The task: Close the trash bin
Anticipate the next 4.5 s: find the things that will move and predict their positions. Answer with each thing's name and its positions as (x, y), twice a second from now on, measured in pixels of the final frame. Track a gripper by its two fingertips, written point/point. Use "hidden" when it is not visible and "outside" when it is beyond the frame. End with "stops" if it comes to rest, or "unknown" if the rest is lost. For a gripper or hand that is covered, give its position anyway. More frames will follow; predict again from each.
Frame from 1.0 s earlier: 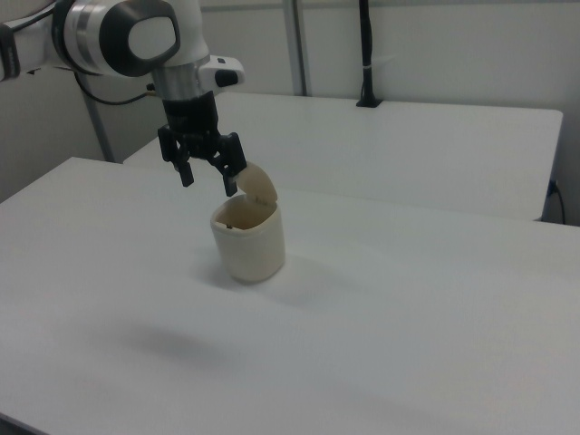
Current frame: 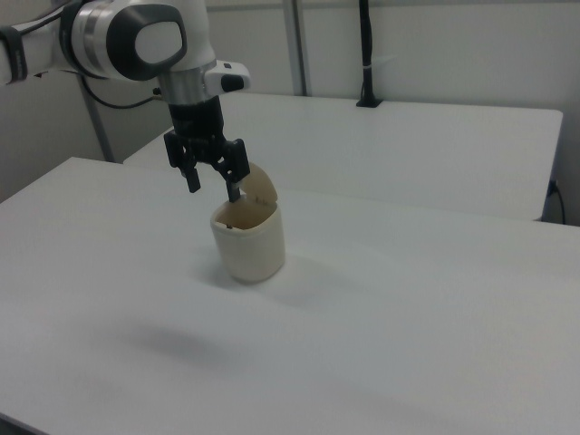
cream trash bin lid: (253, 182) (253, 182) (253, 182) (251, 186) (248, 191) (246, 197) (245, 206) (245, 212) stops
gripper: (235, 199)/(198, 191) (219, 201)/(216, 201) (232, 169)/(232, 169) (253, 146)/(253, 145) (248, 170)/(247, 169) (238, 203)/(238, 203) (235, 219)/(235, 219) (236, 220)/(235, 220) (218, 202)/(210, 201) (220, 186)/(181, 177)

